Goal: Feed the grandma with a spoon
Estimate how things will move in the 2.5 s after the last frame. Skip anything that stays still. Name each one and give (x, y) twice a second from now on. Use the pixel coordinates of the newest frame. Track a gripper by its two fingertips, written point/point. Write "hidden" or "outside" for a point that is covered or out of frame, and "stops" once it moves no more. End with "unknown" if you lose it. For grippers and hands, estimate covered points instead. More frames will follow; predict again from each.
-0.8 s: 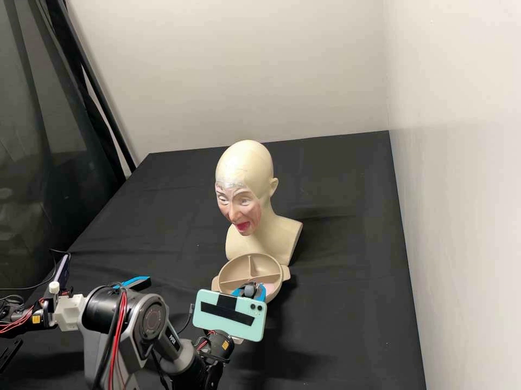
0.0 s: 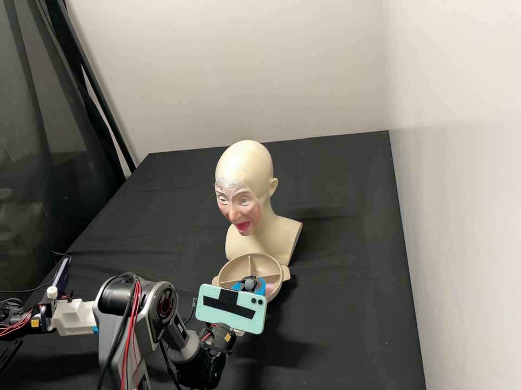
grey spoon: (250, 284) (251, 281) (246, 271) (245, 263) (244, 250) (241, 240)
right gripper: (248, 278)/(260, 279) (248, 274)/(260, 276) (244, 264)/(256, 265) (243, 255)/(255, 256) (242, 241)/(254, 242) (240, 230)/(252, 231)

